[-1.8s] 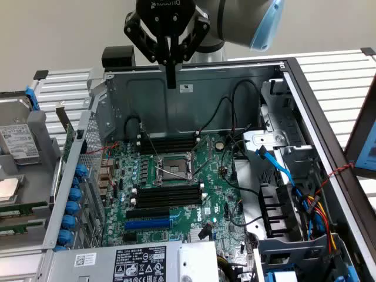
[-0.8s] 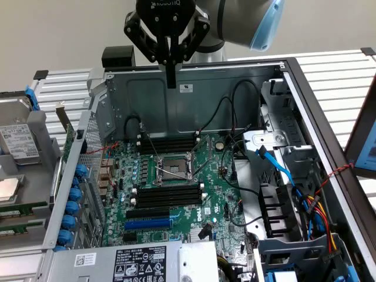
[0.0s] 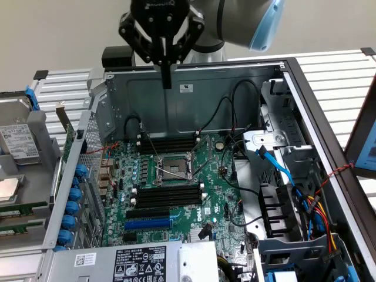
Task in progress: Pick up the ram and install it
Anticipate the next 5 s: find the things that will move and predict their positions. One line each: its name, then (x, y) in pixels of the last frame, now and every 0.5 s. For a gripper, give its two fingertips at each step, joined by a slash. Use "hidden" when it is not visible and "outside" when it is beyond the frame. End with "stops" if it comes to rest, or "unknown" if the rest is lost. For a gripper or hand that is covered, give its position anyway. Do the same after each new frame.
black two-finger gripper: (165, 89)/(170, 89) (156, 89)/(161, 89) (144, 90)/(149, 90) (131, 91)/(136, 91) (118, 92)/(122, 92) (104, 93)/(109, 93) (90, 95)/(95, 94) (77, 96)/(81, 95) (63, 97)/(67, 96) (48, 98)/(53, 98) (34, 100)/(40, 99)

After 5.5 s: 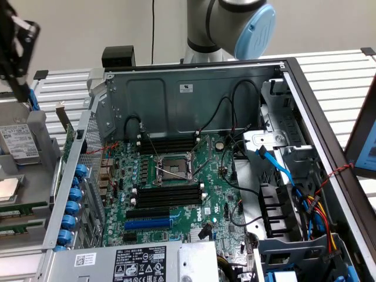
black two-finger gripper: (21, 102)/(26, 101) (9, 103)/(14, 103) (2, 105)/(6, 104) outside outside outside outside outside outside outside outside

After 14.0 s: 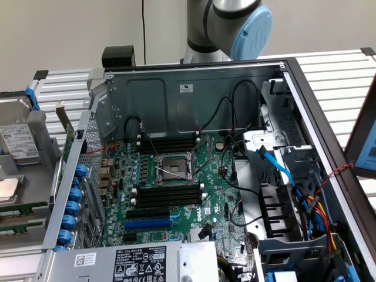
black two-finger gripper: outside outside outside outside outside outside (0, 183)/(2, 178) (1, 187)/(4, 182) (3, 193)/(5, 188) (5, 200)/(8, 194) (8, 205)/(10, 199)

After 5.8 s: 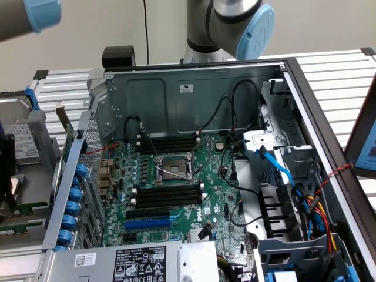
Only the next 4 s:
black two-finger gripper: (12, 213)/(15, 207) (14, 217)/(17, 210) (16, 220)/(18, 214) (18, 224)/(20, 217) (20, 227)/(22, 220) (21, 228)/(23, 221) (22, 229)/(23, 221) stops

